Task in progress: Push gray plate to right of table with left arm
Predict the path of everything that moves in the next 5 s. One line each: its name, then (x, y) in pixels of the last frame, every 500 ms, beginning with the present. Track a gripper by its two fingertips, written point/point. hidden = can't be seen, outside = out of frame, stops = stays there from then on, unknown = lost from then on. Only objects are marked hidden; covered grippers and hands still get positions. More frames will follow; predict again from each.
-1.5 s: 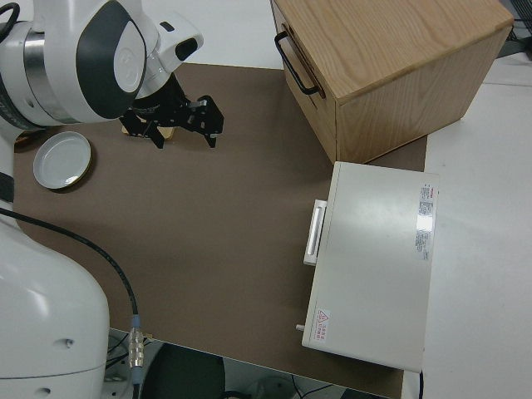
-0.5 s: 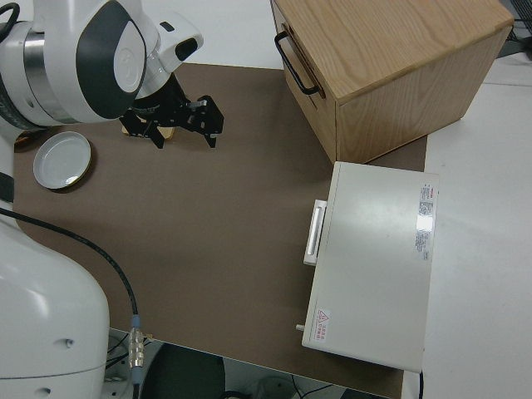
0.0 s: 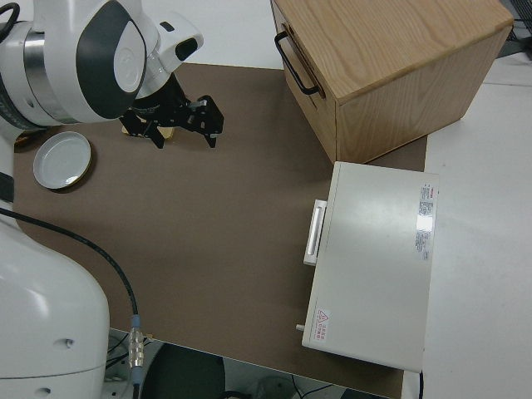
left gripper: outside outside outside outside outside outside (29, 165)/(10, 179) (37, 169)/(23, 179) (46, 173)/(36, 179) (48, 174)/(42, 178) (51, 175)/(47, 176)

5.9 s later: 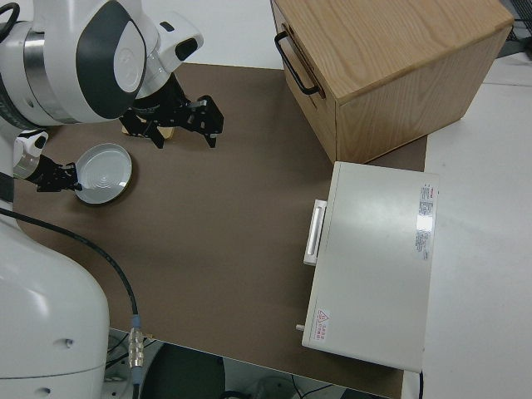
gray plate: (102, 173) (128, 178) (155, 182) (177, 187) (191, 194) (203, 199) (205, 199) stops
left gripper: (81, 188)/(78, 190) (108, 193)/(104, 195) (134, 198)/(131, 200) (156, 203)/(153, 206) (169, 209)/(166, 212) (181, 213)/(176, 216) (183, 205)/(168, 213) (185, 197)/(161, 210) (170, 185)/(139, 200) (129, 166)/(95, 178) (84, 150)/(47, 160)

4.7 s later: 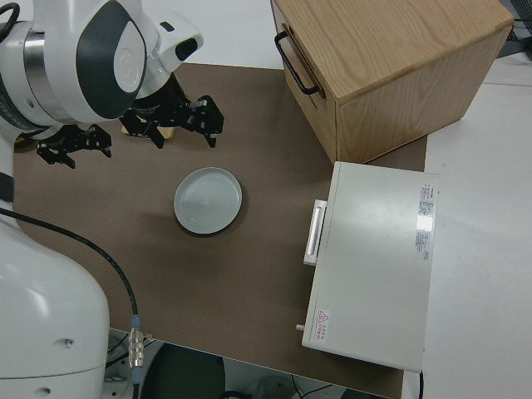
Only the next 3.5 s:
left gripper: (110, 157)/(74, 168) (61, 143)/(24, 153) outside outside outside outside outside outside

